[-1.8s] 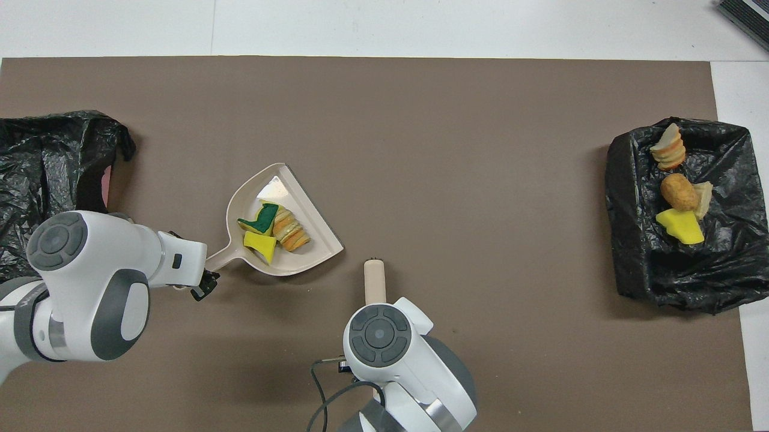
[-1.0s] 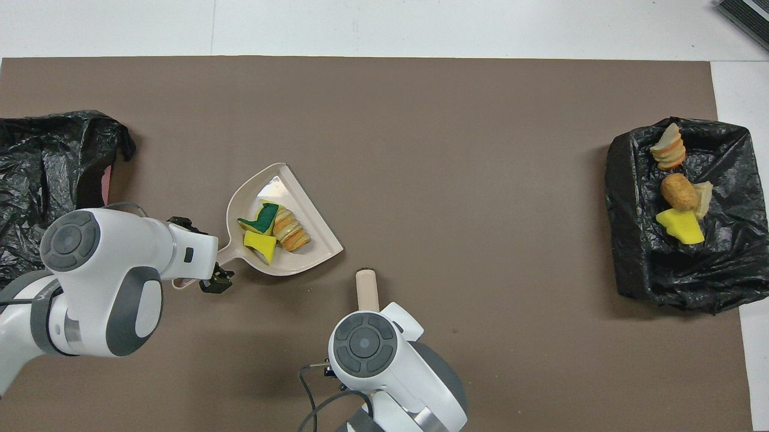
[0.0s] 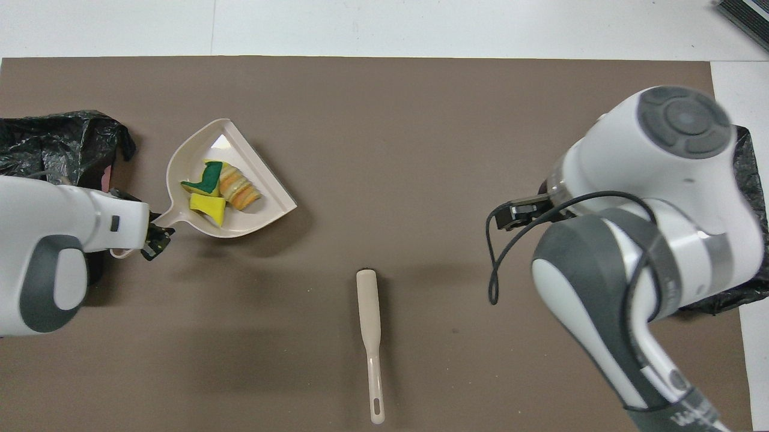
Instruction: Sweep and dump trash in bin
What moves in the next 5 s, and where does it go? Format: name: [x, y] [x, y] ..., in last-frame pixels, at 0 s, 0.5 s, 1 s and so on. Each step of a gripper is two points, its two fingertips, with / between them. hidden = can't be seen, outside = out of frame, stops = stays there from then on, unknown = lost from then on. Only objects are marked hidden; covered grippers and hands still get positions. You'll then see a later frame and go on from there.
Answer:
beige dustpan: [219, 186] [108, 162] [9, 181] hidden hidden hidden hidden hidden [0, 234] hidden [99, 128]
piece of bread: [238, 187] [129, 163] [18, 180] [20, 190] [34, 201] [46, 209] stops
yellow sponge piece: [208, 208] [112, 186] hidden hidden hidden [15, 236] [11, 239] stops
green and yellow sponge piece: [205, 179] [103, 155] hidden hidden hidden hidden hidden hidden [10, 223] [20, 222] [20, 222]
robot's left gripper: [166, 230]/[156, 218] [53, 218]/[40, 208] outside outside outside outside outside outside outside outside outside
robot's right gripper: [563, 215]/[510, 223] [673, 196]/[613, 201] [736, 209]/[671, 216] [730, 207]/[666, 215] stops

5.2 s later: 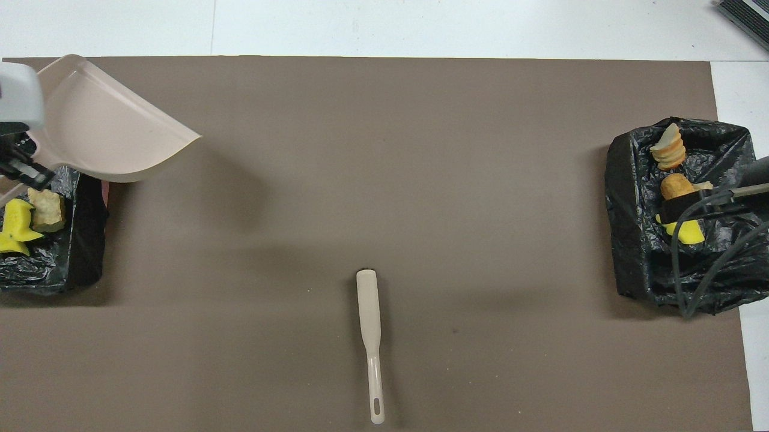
beige dustpan: [99, 128] [263, 129] [364, 148] [389, 178] stops
robot's left gripper: [33, 184]/[12, 172] [249, 184]/[230, 180] [362, 200]/[347, 198] [389, 220]/[375, 219] [378, 209]/[343, 206] [278, 187]/[225, 183] [169, 194]/[110, 186] [103, 209]/[33, 201] [84, 217]/[9, 208] [78, 216]/[4, 208] [75, 215]/[1, 208]

